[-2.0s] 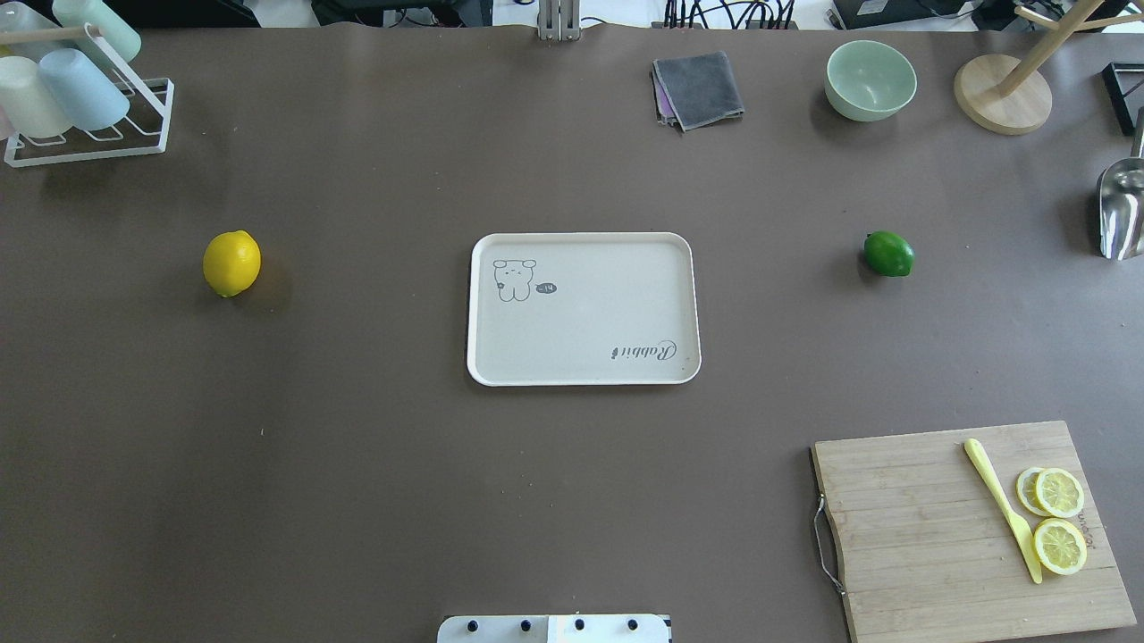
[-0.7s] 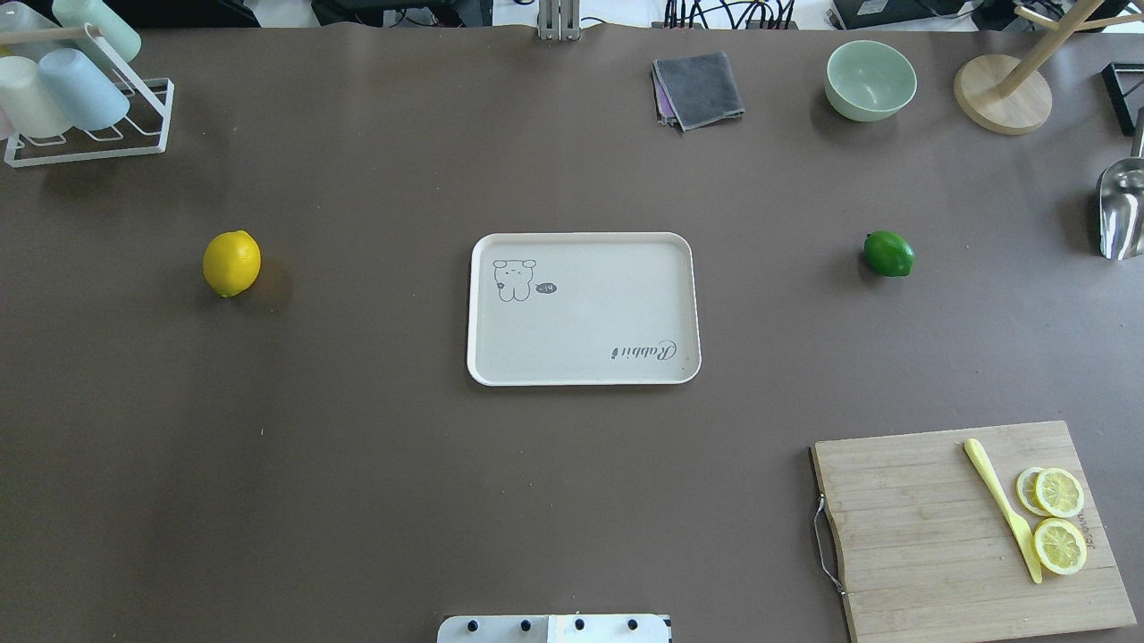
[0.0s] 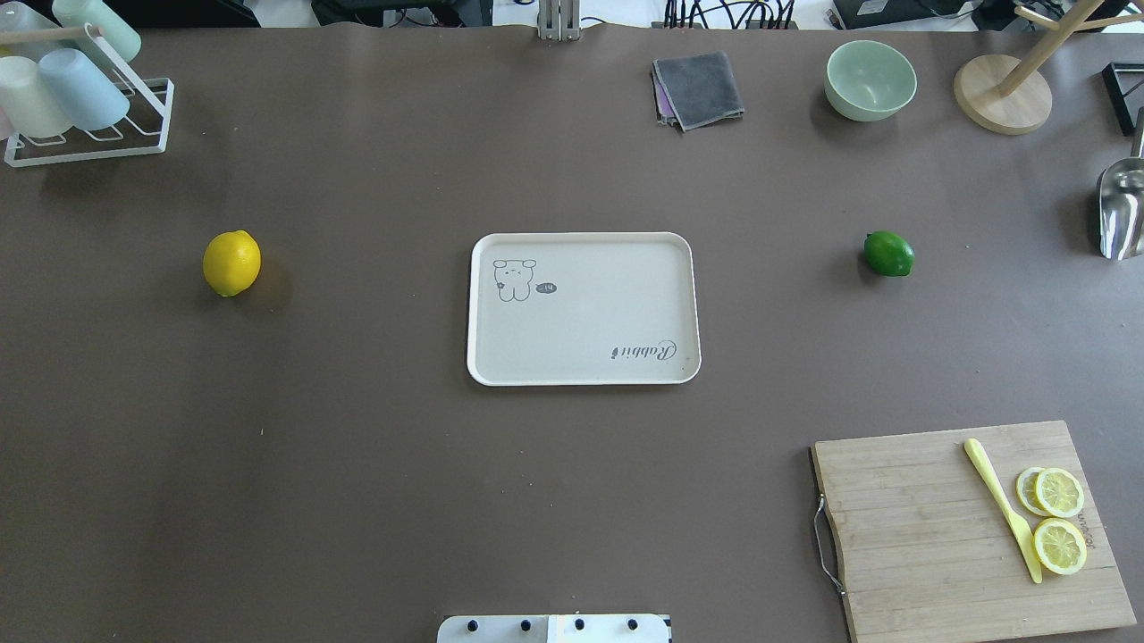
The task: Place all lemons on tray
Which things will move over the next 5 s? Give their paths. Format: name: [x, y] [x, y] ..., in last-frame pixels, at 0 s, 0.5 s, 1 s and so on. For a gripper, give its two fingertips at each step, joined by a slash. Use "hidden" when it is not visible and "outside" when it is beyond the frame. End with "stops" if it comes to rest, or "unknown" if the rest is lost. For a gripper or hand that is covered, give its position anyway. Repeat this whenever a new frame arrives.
robot's left gripper: outside outside outside outside outside outside outside outside outside outside outside/[11, 248]
robot's right gripper: outside outside outside outside outside [1142, 192]/outside [961, 221]/[1016, 198] [867, 243]/[918, 218] [860, 252]/[910, 227] [867, 256]/[917, 233] [863, 259]/[912, 237]

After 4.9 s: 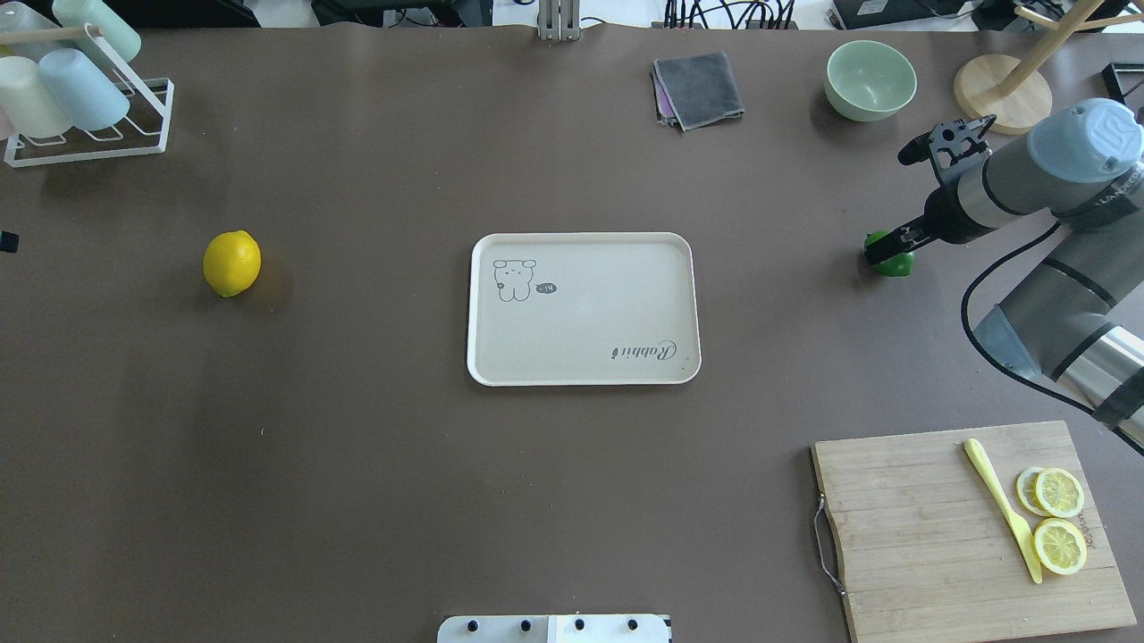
yellow lemon: [232, 263] [232, 263] [232, 263] [232, 263] [232, 263] [232, 263] [232, 263] [232, 263] [269, 258] [383, 260] [494, 269]
green lime: [888, 254] [885, 251] [864, 237] [848, 220] [836, 205] [809, 207] [772, 230] [732, 253] [711, 265] [684, 272] [657, 282]
robot's left gripper: outside/[5, 249] outside/[16, 247] outside/[51, 244] [104, 236]/[165, 247] [177, 251]/[236, 269] [188, 251]/[247, 271] [197, 253]/[256, 272] [201, 262]/[259, 280] [249, 258]/[290, 270] [373, 249]/[418, 251] [473, 274]/[519, 272]
robot's right gripper: [865, 259]/[914, 236] [856, 262]/[903, 242] [837, 250]/[868, 239] [812, 219]/[847, 212] [807, 203]/[844, 197] [777, 201]/[815, 200] [736, 227]/[775, 225] [700, 251]/[739, 248] [679, 261]/[718, 258] [653, 261]/[692, 258] [629, 277]/[668, 274]

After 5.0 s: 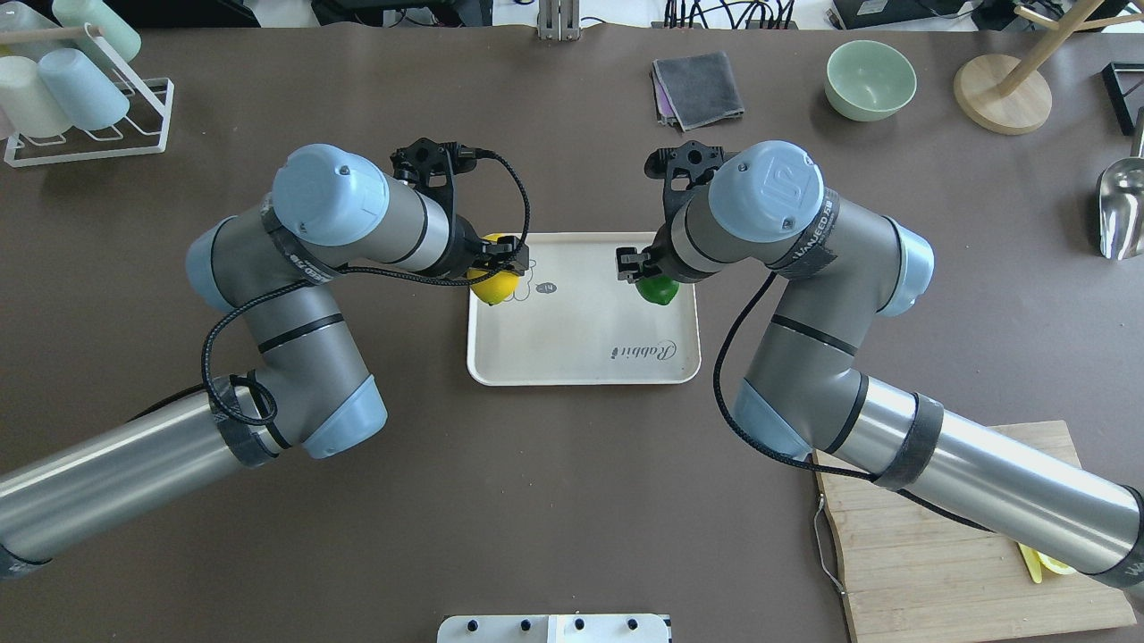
yellow lemon: [497, 270] [518, 287] stops
robot's left gripper: [475, 276]/[521, 273] [499, 293]/[546, 292] [504, 293]/[551, 292] [494, 291]/[557, 292] [451, 245]/[515, 250] [307, 185]/[371, 196] [106, 202]/[168, 223] outside outside outside outside
robot's right gripper: [628, 278]/[667, 274] [622, 292]/[661, 288] [622, 293]/[659, 289] [606, 285]/[659, 280] [648, 199]/[712, 200] [788, 162]/[852, 160] [952, 170]/[1022, 151] outside outside outside outside

